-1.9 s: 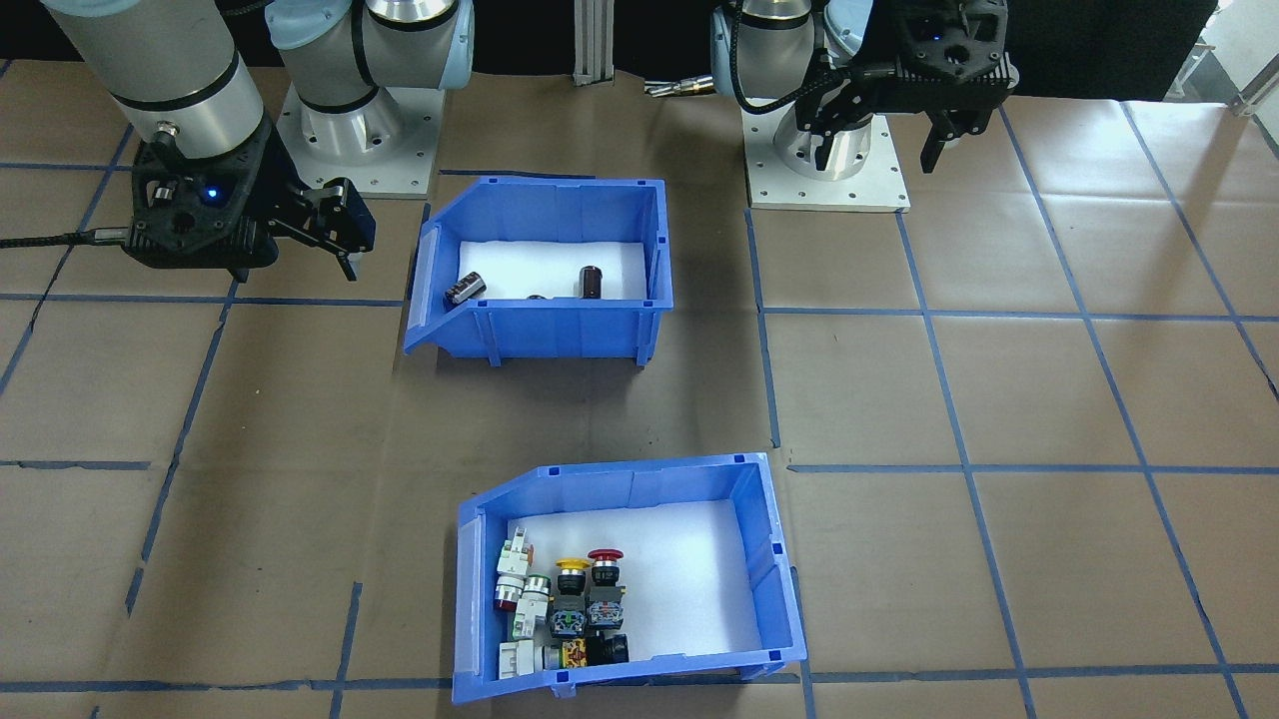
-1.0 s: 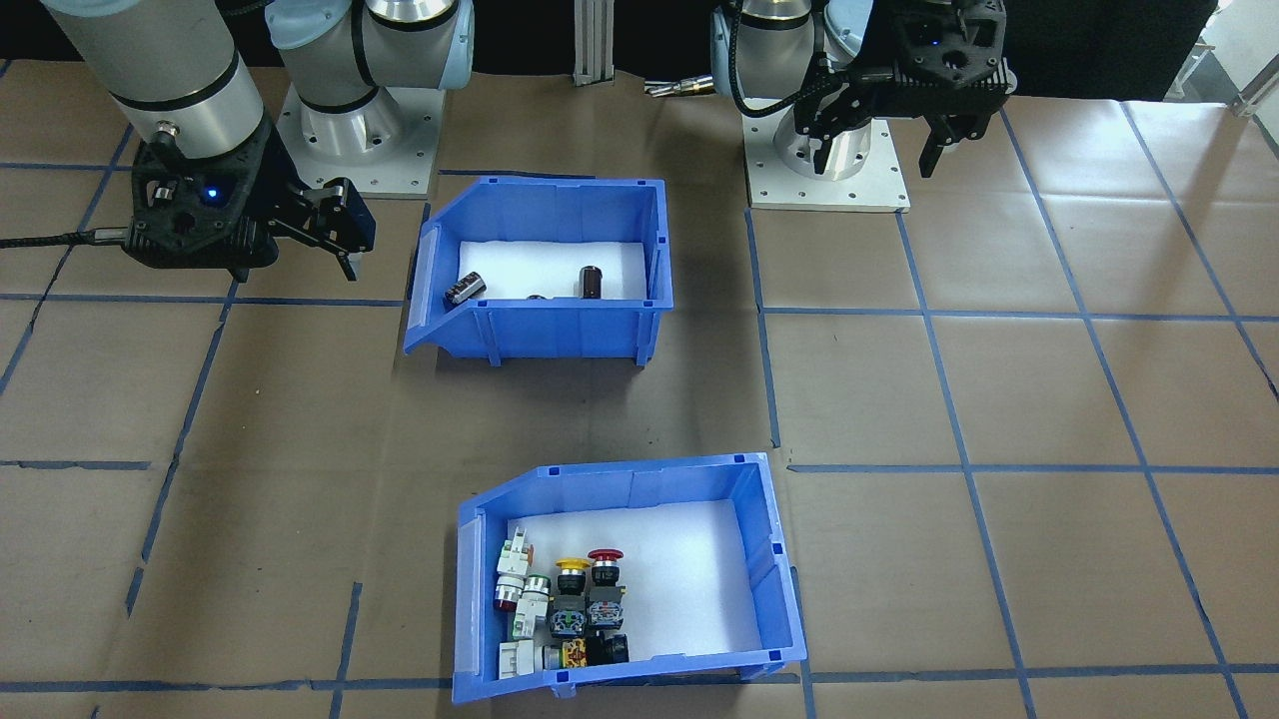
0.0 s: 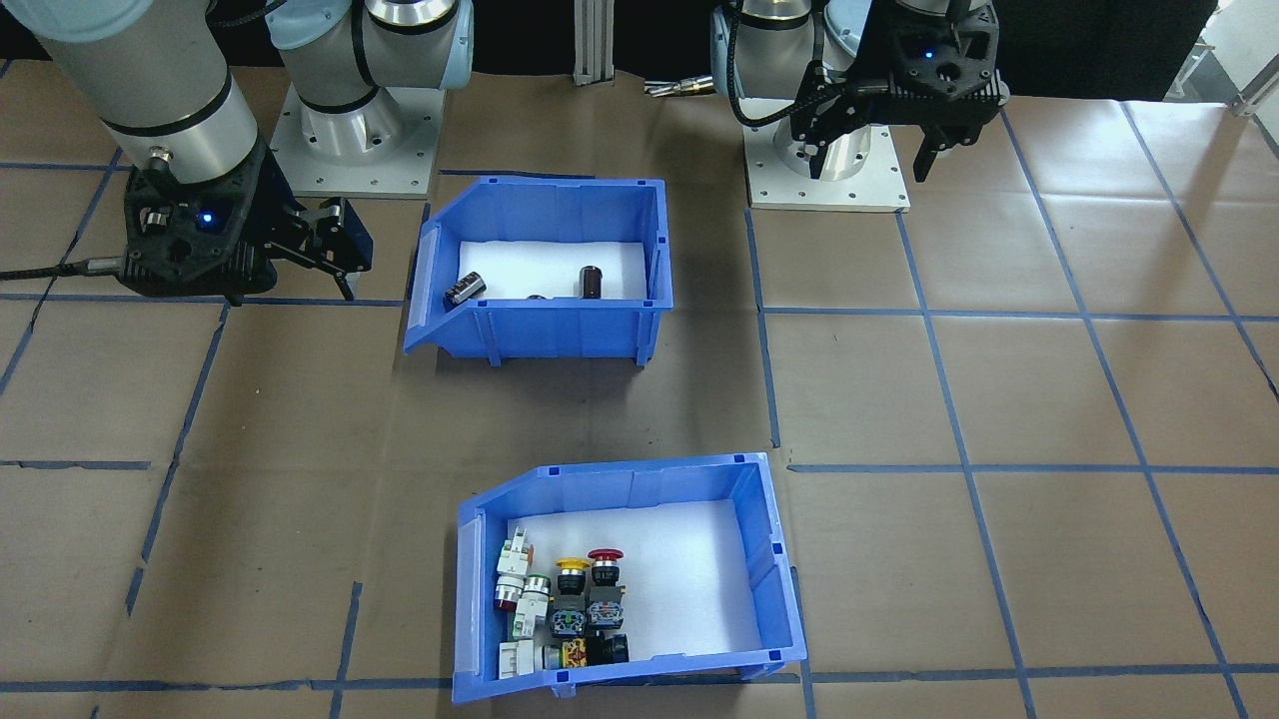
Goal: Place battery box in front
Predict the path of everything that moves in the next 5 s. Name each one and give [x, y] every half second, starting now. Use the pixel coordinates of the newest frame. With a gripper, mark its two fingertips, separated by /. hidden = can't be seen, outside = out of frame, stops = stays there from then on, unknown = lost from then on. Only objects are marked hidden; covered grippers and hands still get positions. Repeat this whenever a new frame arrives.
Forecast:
blue bin with black batteries: [542, 270] [542, 270] [542, 270] [542, 270] [542, 270] [542, 270] [542, 270] [542, 270] [542, 270] [546, 272] [588, 298]
blue bin with push buttons: [627, 575] [627, 575] [627, 575] [627, 575] [627, 575] [627, 575] [627, 575] [623, 575] [546, 574] [462, 567] [322, 509]
left gripper: [350, 298]/[236, 304] [387, 335]/[272, 359] [447, 381]/[351, 405] [551, 446]/[518, 434] [627, 495]/[630, 459] [656, 519]/[656, 480] [659, 520]/[659, 491] [649, 513]/[649, 499] [575, 508]/[575, 494] [490, 497]/[490, 483] [310, 435]/[313, 422]
right gripper: [815, 178]/[919, 180] [794, 185]/[887, 171] [766, 185]/[842, 162] [727, 172]/[772, 151] [682, 170]/[703, 148] [625, 185]/[635, 160] [593, 192]/[597, 166] [572, 196]/[573, 170] [570, 202]/[571, 184] [573, 211]/[573, 199] [603, 237]/[604, 225]

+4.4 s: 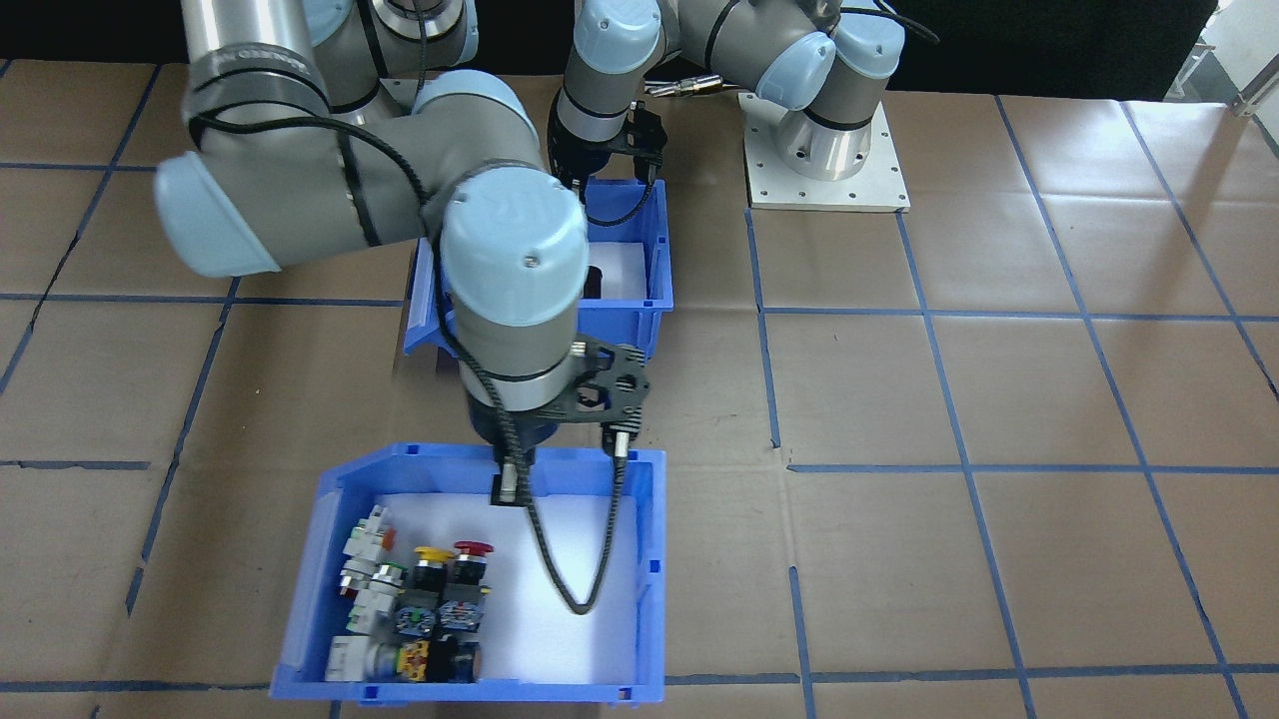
blue bin with black batteries: [542, 270] [583, 295] [625, 321] [661, 377] [691, 465] [721, 553] [645, 573] [574, 591] stops
blue bin with push buttons: [478, 573] [338, 516] [198, 458] [139, 414] [161, 384] [184, 354] [205, 342] [230, 331] [306, 316] [379, 303] [430, 296]
left gripper: [510, 503]/[510, 489] [330, 442]/[332, 429] [150, 380]/[155, 368] [88, 334]/[93, 323] [144, 304]/[147, 293] [200, 274]/[202, 264] [221, 264]/[223, 254] [246, 255]/[248, 245] [320, 245]/[321, 235] [392, 235]/[392, 225] [444, 228]/[444, 218]
right gripper: [570, 208]/[570, 196] [600, 234]/[601, 222] [630, 260]/[632, 248] [664, 314]/[666, 302] [702, 395]/[703, 381] [739, 475]/[739, 461] [668, 498]/[668, 484] [605, 518]/[606, 503] [659, 492]/[693, 461] [718, 458]/[783, 413] [815, 356]/[905, 325]

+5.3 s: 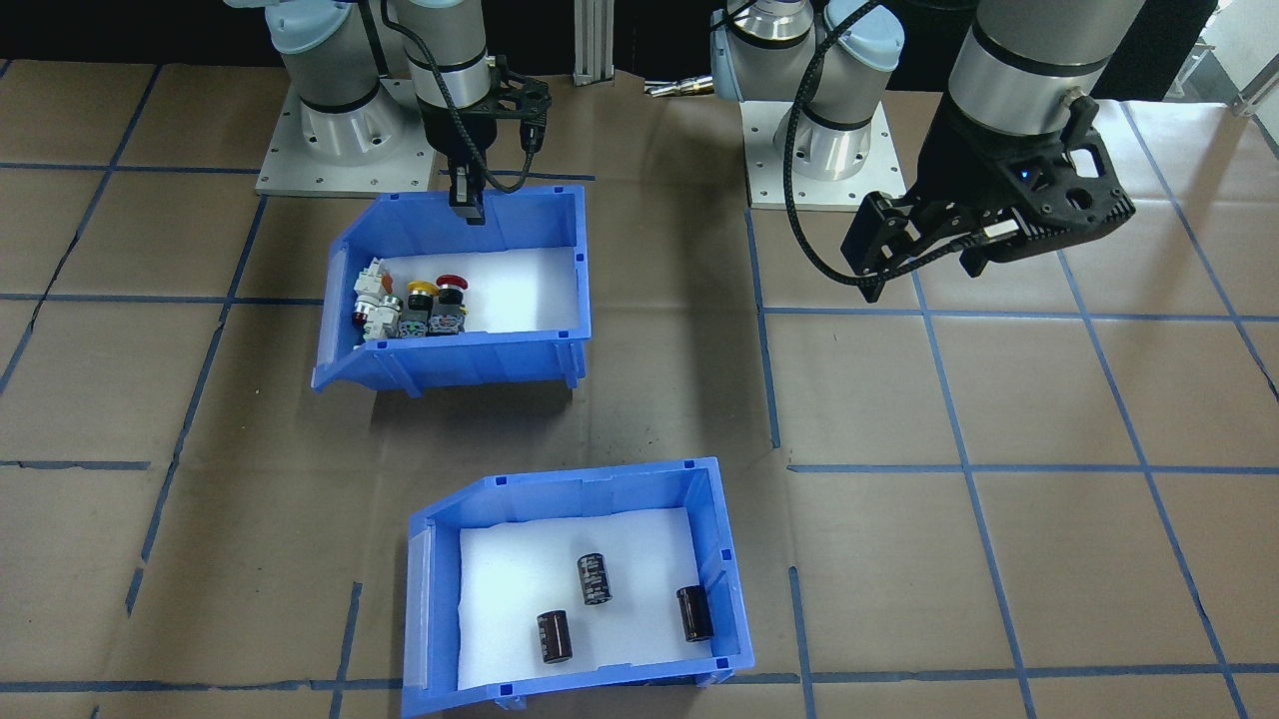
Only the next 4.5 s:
blue bin with push buttons: [458, 292] [505, 299] [525, 303] stops
left gripper: [474, 224]/[474, 214] [520, 234]/[520, 224] [534, 243]/[532, 228] [527, 252]/[523, 228] [513, 260]/[502, 231] [441, 266]/[385, 256] [368, 271]/[267, 282] [340, 274]/[226, 283] [342, 276]/[233, 268] [335, 267]/[225, 259]
right gripper: [869, 300]/[973, 276] [868, 277]/[980, 271] [860, 267]/[975, 271] [848, 265]/[963, 272] [837, 264]/[951, 274] stops

